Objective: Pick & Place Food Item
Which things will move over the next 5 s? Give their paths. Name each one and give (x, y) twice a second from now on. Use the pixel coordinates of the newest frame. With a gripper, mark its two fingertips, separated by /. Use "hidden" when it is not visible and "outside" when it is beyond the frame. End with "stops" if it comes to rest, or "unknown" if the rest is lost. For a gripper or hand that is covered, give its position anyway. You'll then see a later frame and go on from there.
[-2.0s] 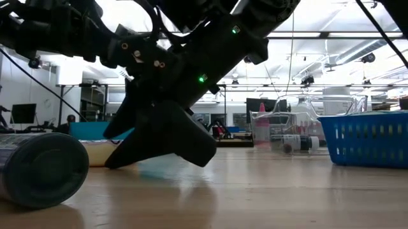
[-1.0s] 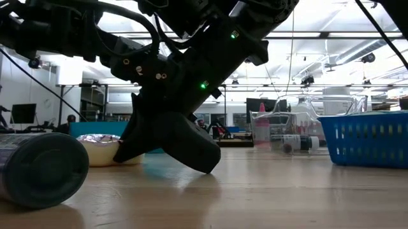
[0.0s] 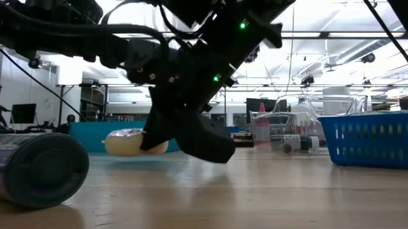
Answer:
toy pastry with icing: (135, 142) (160, 110) (185, 78) (238, 80) (288, 82) (324, 87) (360, 91) (385, 95) (390, 99) stops
robot's right gripper: (142, 145)/(142, 144) (159, 112)/(159, 111) (192, 81)/(192, 81) (240, 69)/(240, 69) (298, 85)/(298, 85) (359, 82)/(359, 81) (379, 90)/(378, 89) (406, 97)/(401, 96) outside/(395, 95) outside/(390, 83) (392, 37)/(351, 48)

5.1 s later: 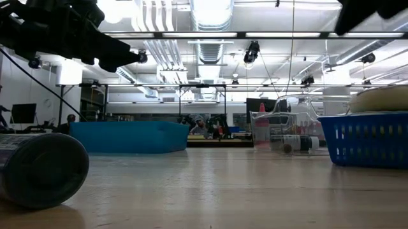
dark bottle with purple nozzle: (31, 170) (31, 170) (31, 170) (31, 170) (31, 170) (31, 170) (32, 169) (32, 168) (30, 167) (70, 113) (138, 23)
robot's left gripper: (141, 59)/(130, 50) (141, 59)/(130, 50) (140, 62)/(129, 53) (139, 62)/(128, 52) (139, 61)/(128, 52) (140, 61)/(128, 51) (140, 61)/(128, 51) (140, 61)/(129, 51) (139, 62)/(128, 52) (139, 62)/(128, 53) (138, 39)/(122, 26)
robot's right gripper: (384, 21)/(341, 37) outside outside/(172, 28) (63, 71)/(89, 95) outside/(51, 113) (6, 117)/(60, 134) outside/(55, 142) (3, 150)/(57, 156) (8, 203)/(39, 194) (89, 162)/(102, 153) (160, 49)/(168, 50)

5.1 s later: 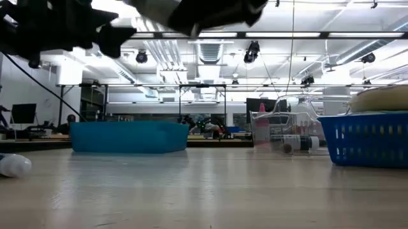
dark bottle with purple nozzle: (152, 5) hidden hidden hidden hidden hidden (238, 9) (237, 27) (236, 47) (236, 60) (235, 61)
robot's left gripper: (137, 32)/(120, 18) outside outside (243, 2)/outside outside outside (251, 6)/(250, 0) (252, 34)/(250, 30) (250, 65)/(248, 62) (249, 69)/(247, 67) (248, 70)/(246, 67)
robot's right gripper: (171, 29)/(178, 33) (218, 6)/(220, 14) (233, 10)/(234, 16) (230, 2)/(232, 9) (229, 4)/(231, 11) (230, 8)/(231, 14) (229, 14)/(232, 24) (238, 34)/(242, 40) (262, 2)/(260, 13) (246, 27)/(243, 36) (241, 43)/(237, 51)

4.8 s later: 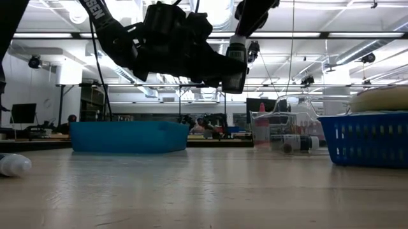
dark bottle with purple nozzle: (235, 61) (235, 61) (235, 60) (235, 63) (235, 66) (235, 66) (235, 66) (239, 69) (246, 73) (258, 74) (273, 84)
robot's left gripper: (248, 70)/(246, 67) (248, 70)/(247, 67) (249, 69)/(247, 66) (248, 71)/(246, 69) (248, 71)/(246, 69) (248, 72)/(246, 69) (248, 71)/(246, 69) (251, 69)/(242, 55) (244, 84)/(229, 71) (225, 84)/(209, 70) (212, 91)/(196, 78)
robot's right gripper: (240, 35)/(237, 44) (239, 43)/(236, 51) (236, 41)/(233, 46) (239, 49)/(236, 53) (239, 49)/(236, 53) (239, 49)/(236, 53) (239, 49)/(236, 54) (241, 51)/(238, 55) (251, 56)/(247, 60) (260, 62)/(258, 64) (269, 65)/(269, 66)

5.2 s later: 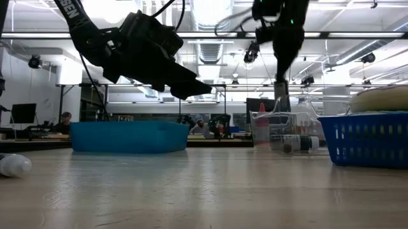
dark bottle with purple nozzle: (282, 93) (288, 115) (291, 124) stops
robot's left gripper: (211, 91)/(195, 78) (216, 81)/(201, 68) (218, 74)/(204, 60) (220, 71)/(206, 57) (220, 71)/(206, 57) (220, 71)/(206, 57) (220, 71)/(206, 57) (220, 71)/(206, 57) (220, 71)/(206, 57) (203, 63)/(185, 48) (155, 74)/(126, 55)
robot's right gripper: (278, 77)/(278, 78) (284, 103)/(284, 104) (286, 111)/(286, 113) (288, 115)/(288, 116) (285, 119)/(285, 120) (287, 119)/(286, 120) (289, 119)/(288, 122) (289, 119)/(288, 122) (283, 101)/(283, 103) (255, 53)/(252, 58) (239, 45)/(233, 50)

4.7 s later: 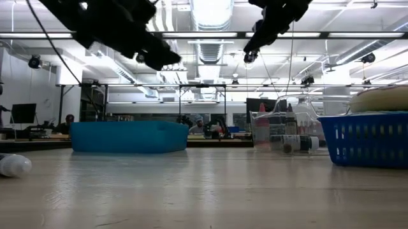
blue bottle with white cap: (6, 165) (6, 165) (6, 165) (6, 165) (6, 165) (6, 165) (11, 164) (16, 163) (19, 162) (30, 160) (75, 129)
robot's left gripper: (182, 61)/(158, 43) (135, 91)/(97, 70) (80, 125)/(16, 101) (39, 164)/outside (51, 169)/outside (36, 172)/outside (20, 176)/outside (17, 176)/outside (17, 175)/(4, 177) (32, 169)/(21, 171) (76, 140)/(68, 141)
robot's right gripper: (249, 45)/(244, 51) (236, 44)/(228, 48) (243, 34)/(233, 39) (252, 39)/(243, 43) (252, 40)/(244, 44) (253, 41)/(244, 44) (253, 41)/(244, 44) (253, 41)/(244, 44) (253, 41)/(244, 44) (253, 40)/(244, 44) (255, 38)/(245, 43)

